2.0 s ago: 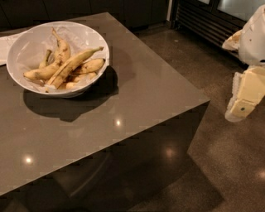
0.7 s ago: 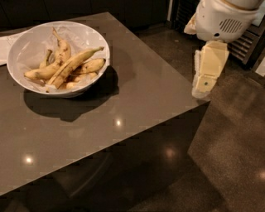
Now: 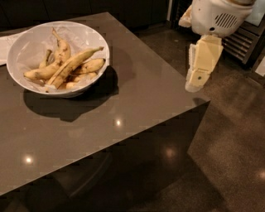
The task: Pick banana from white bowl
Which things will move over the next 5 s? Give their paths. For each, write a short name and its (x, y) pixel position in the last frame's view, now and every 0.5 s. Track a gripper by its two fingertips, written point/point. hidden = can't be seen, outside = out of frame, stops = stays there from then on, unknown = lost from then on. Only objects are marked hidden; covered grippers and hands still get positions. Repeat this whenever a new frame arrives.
robot gripper: (192, 89)/(182, 24) (166, 66)/(160, 13) (161, 63)/(156, 8) (145, 56)/(137, 2) (132, 50)/(128, 0) (126, 48)/(120, 0) (113, 48)/(103, 0) (103, 50)/(91, 12) (98, 52)/(85, 19) (92, 55)/(80, 26) (87, 60)/(75, 32)

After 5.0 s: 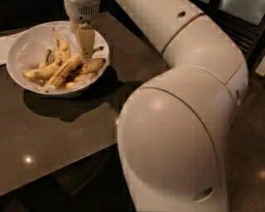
long spotted yellow banana: (72, 65) (72, 65) (72, 65) (72, 65) (72, 65) (72, 65) (72, 65) (72, 65) (71, 66) (70, 64) (66, 57)
robot gripper: (87, 60)/(75, 32) (84, 65)/(73, 37) (83, 68)/(73, 41) (84, 70)/(75, 44) (86, 72)/(76, 46) (86, 72)/(76, 48) (84, 72)/(75, 49) (82, 68)/(77, 53) (81, 67)/(77, 55) (80, 64)/(76, 52) (79, 57)/(74, 44)

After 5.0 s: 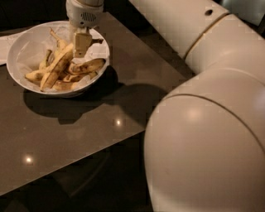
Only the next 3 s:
long spotted yellow banana: (66, 57) (67, 55) (67, 53) (68, 54) (75, 58) (81, 61) (84, 61)
robot gripper: (79, 57)/(74, 44) (80, 53)/(75, 38) (81, 52)/(75, 37) (84, 53)/(78, 36) (91, 59)/(87, 40) (98, 64)/(95, 44) (101, 64)/(97, 43)

